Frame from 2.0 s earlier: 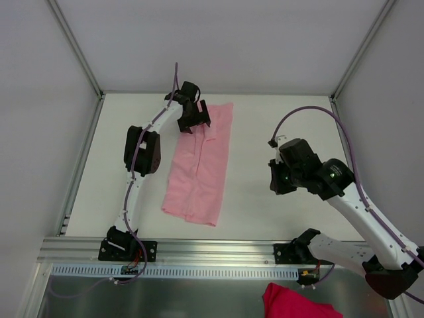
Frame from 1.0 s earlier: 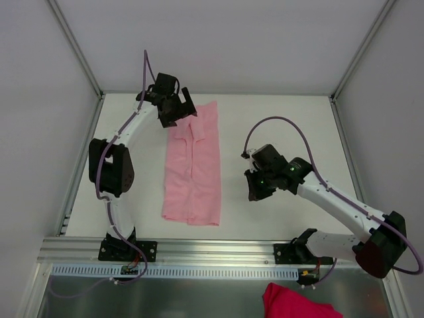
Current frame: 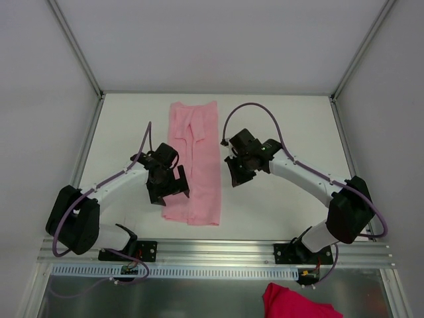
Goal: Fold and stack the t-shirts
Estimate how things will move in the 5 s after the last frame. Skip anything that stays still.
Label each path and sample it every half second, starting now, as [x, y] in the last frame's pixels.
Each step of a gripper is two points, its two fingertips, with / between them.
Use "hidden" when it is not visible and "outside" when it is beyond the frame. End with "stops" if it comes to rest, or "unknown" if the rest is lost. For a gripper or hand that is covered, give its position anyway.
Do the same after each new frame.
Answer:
robot's left gripper: [166, 204]/[188, 196] [171, 207]/[179, 204] [169, 212]/[173, 212] [165, 221]/[167, 221] [159, 227]/[162, 226] [156, 212]/[173, 209] [153, 222]/[169, 218] [158, 216]/[173, 211] [157, 222]/[172, 218] [157, 222]/[173, 218] [152, 224]/[169, 219]
robot's right gripper: [234, 185]/[234, 185] [234, 181]/[234, 181] [238, 178]/[238, 178] [238, 168]/[238, 168] [237, 169]/[237, 169] [225, 202]/[230, 200] [222, 222]/[232, 220] [207, 225]/[217, 222] [204, 221]/[214, 217] [206, 222]/[216, 219] [204, 225]/[214, 222]

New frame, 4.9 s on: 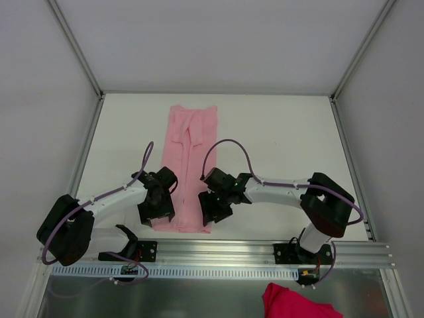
pink t-shirt: [188, 171] [188, 171] [189, 172] [189, 172] [189, 172] [189, 172] [191, 171] [194, 170] [197, 169] stops
robot's left gripper: [152, 224]/[169, 220] [152, 225]/[168, 220] [150, 226]/[174, 220] [158, 187]/[181, 179] [171, 158]/[191, 151] [176, 161]/[196, 154] [186, 158]/[205, 151] [197, 156]/[215, 149] stops
robot's right gripper: [204, 224]/[214, 221] [203, 226]/[213, 223] [203, 226]/[215, 222] [204, 200]/[218, 194] [234, 171]/[246, 167] [240, 173]/[253, 169] [240, 173]/[252, 169] [241, 175]/[243, 175] [212, 192]/[212, 192] [206, 195]/[206, 195] [221, 198]/[221, 198]

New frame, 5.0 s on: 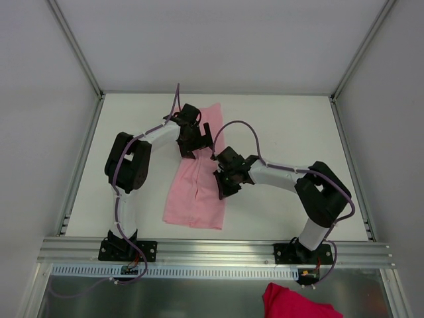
pink t-shirt: [198, 169] [200, 168] [212, 168] [213, 167] stops
robot's left gripper: [195, 157]/[214, 150] [196, 158]/[215, 151] [202, 158]/[220, 151] [201, 145]/[219, 138] [183, 124]/[201, 116] [185, 133]/[202, 124] [191, 127]/[207, 118] [191, 126]/[206, 116] [174, 132]/[190, 122] [179, 186]/[194, 176] [188, 196]/[203, 187]
robot's right gripper: [220, 198]/[220, 198] [225, 197]/[225, 197] [240, 191]/[240, 191] [242, 192]/[242, 192] [244, 197]/[244, 197] [246, 199]/[246, 199] [247, 205]/[247, 205] [246, 205]/[246, 205] [241, 195]/[258, 188] [243, 199]/[259, 197] [241, 200]/[257, 198]

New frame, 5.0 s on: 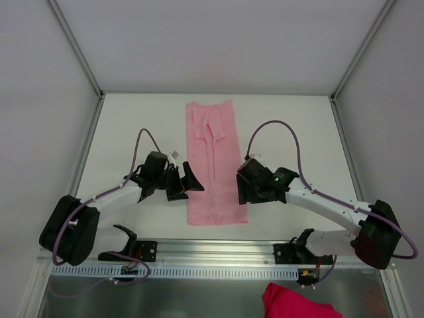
pink t-shirt: [215, 166] [215, 166] [215, 166] [215, 166] [215, 166] [215, 166] [215, 166] [213, 166] [211, 166] [211, 162] [211, 154]
robot's left gripper: [188, 196]/[203, 187] [181, 211]/[198, 203] [187, 215]/[206, 207] [183, 219]/[203, 211] [187, 221]/[201, 216] [187, 223]/[197, 219] [194, 221]/[199, 219] [193, 221]/[193, 221] [189, 220]/[190, 220] [194, 208]/[195, 208] [188, 193]/[189, 192]
robot's right gripper: [241, 200]/[257, 198] [237, 216]/[253, 213] [236, 218]/[251, 215] [237, 219]/[252, 217] [240, 219]/[250, 218] [244, 219]/[246, 219] [244, 219]/[245, 219] [240, 216]/[240, 216] [234, 215]/[234, 215] [230, 204]/[230, 204] [231, 188]/[231, 188]

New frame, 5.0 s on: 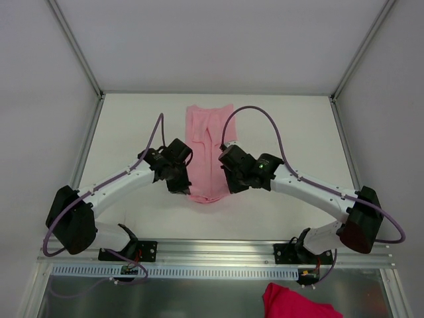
robot's left gripper: [188, 192]/[189, 192] [191, 175]/[192, 175] [189, 165]/[190, 165] [187, 158]/[188, 158] [178, 150]/[199, 145] [174, 151]/[195, 144] [184, 154]/[199, 150] [192, 143]/[192, 143] [183, 145]/[193, 143] [182, 149]/[192, 147] [185, 149]/[186, 149]
robot's right gripper: [231, 188]/[231, 188] [231, 178]/[231, 178] [229, 163]/[229, 163] [224, 155]/[224, 155] [226, 152]/[246, 145] [248, 148]/[248, 148] [254, 159]/[254, 159] [265, 167]/[265, 167] [267, 174]/[267, 174] stops

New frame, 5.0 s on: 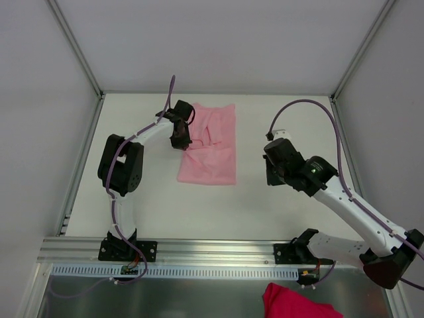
robot's left gripper: [184, 149]/[185, 149] [181, 139]/[184, 139] [165, 155]/[187, 151] [160, 162]/[182, 155] [164, 168]/[186, 162] [162, 172]/[184, 165] [167, 175]/[189, 169] [174, 175]/[186, 172] [174, 179]/[188, 176] [182, 180]/[183, 180] [182, 180]/[183, 180]
robot's right gripper: [270, 175]/[270, 175] [258, 185]/[259, 185] [243, 196]/[255, 193] [225, 174]/[231, 172] [224, 161]/[229, 160] [229, 145]/[236, 144] [228, 148]/[235, 147] [227, 149]/[234, 148] [226, 146]/[233, 145] [224, 146]/[231, 144] [224, 151]/[231, 149]

